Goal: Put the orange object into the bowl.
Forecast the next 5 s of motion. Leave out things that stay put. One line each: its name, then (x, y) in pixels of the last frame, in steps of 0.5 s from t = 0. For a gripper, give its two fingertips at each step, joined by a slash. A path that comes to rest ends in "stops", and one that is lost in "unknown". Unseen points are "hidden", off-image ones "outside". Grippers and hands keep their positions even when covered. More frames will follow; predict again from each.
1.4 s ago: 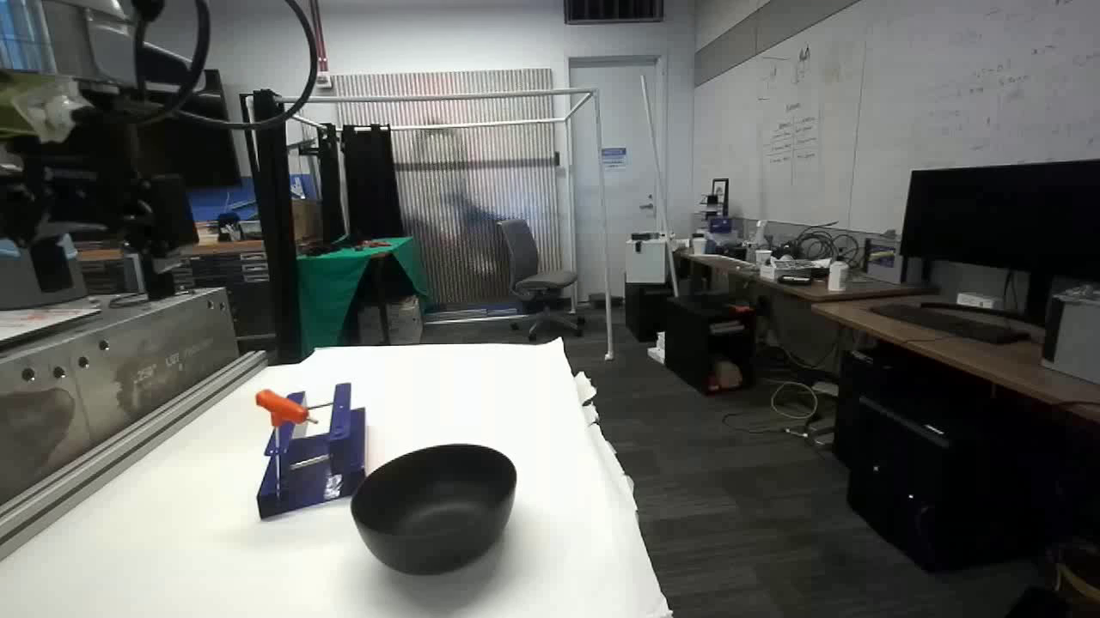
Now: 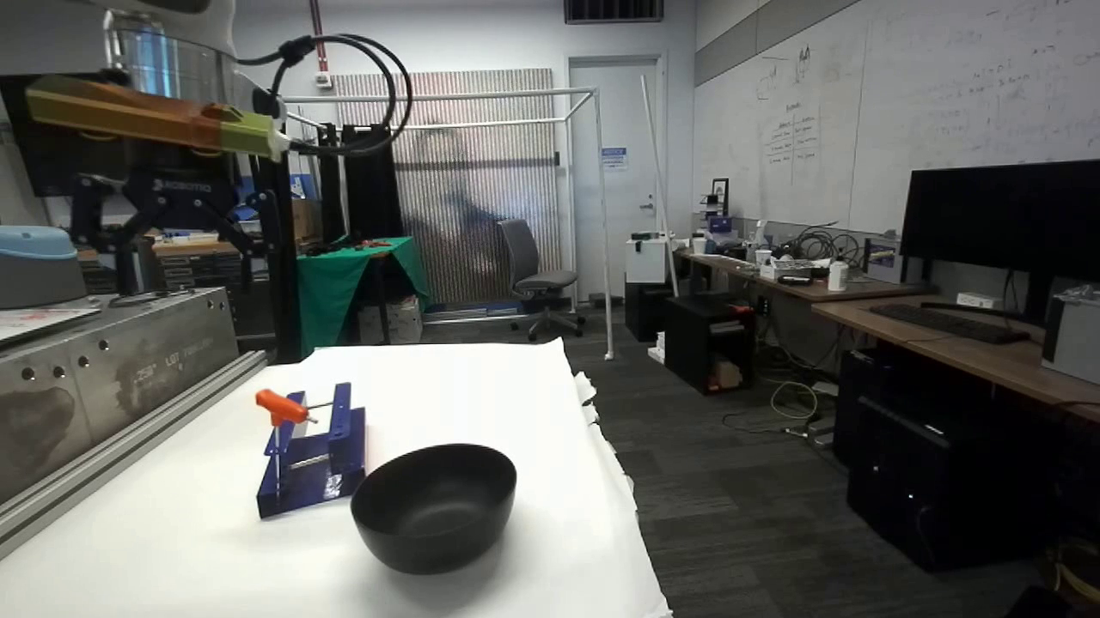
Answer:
orange T-handle hex key: (282, 426) (282, 426) (282, 426) (282, 426) (281, 426) (277, 428) (274, 397) (272, 348) (270, 299) (357, 326) (419, 353)
gripper: (246, 294)/(136, 294) (286, 338)/(188, 347) (292, 367)/(213, 387) (290, 389)/(217, 413) (290, 416)/(235, 437) (277, 428)/(262, 434) (277, 413)/(262, 418) (254, 328)/(236, 331) (282, 293)/(264, 296) (368, 326)/(353, 330) (432, 340)/(419, 345)

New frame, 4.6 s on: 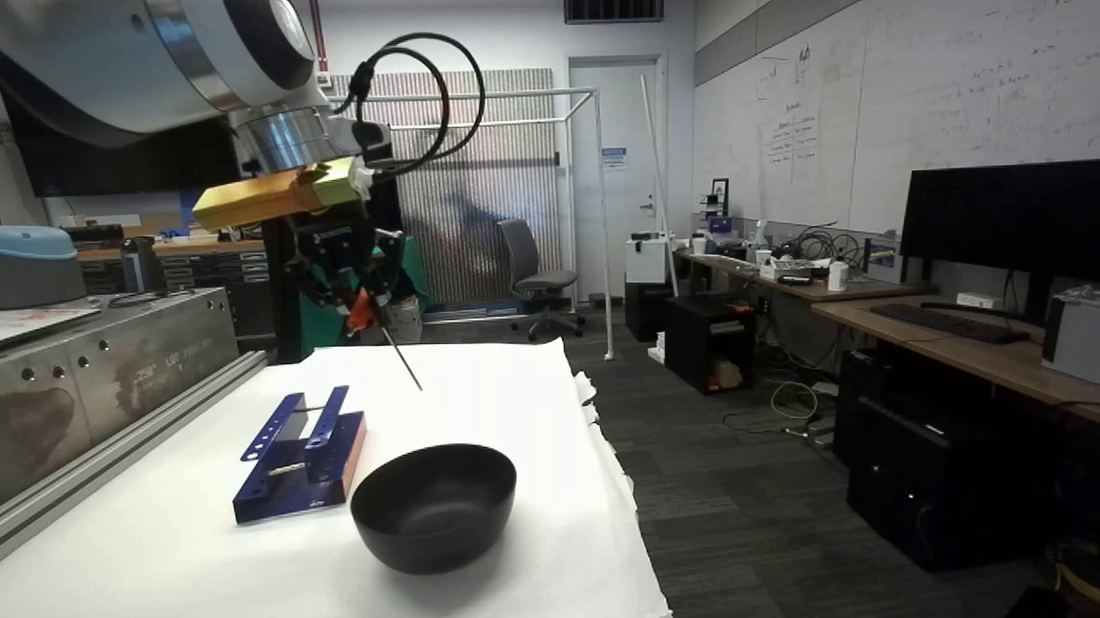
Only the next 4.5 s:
orange T-handle hex key: (375, 331) (426, 363) (421, 448) (401, 446) (382, 386) (370, 404) (369, 438) (377, 462) (387, 475) (397, 487)
gripper: (383, 326)/(368, 329) (439, 353)/(426, 358) (427, 442)/(418, 448) (404, 439)/(399, 443) (386, 378)/(384, 383) (366, 385)/(363, 389) (372, 440)/(369, 443) (392, 459)/(388, 462) (409, 455)/(398, 463) (386, 436)/(369, 439)

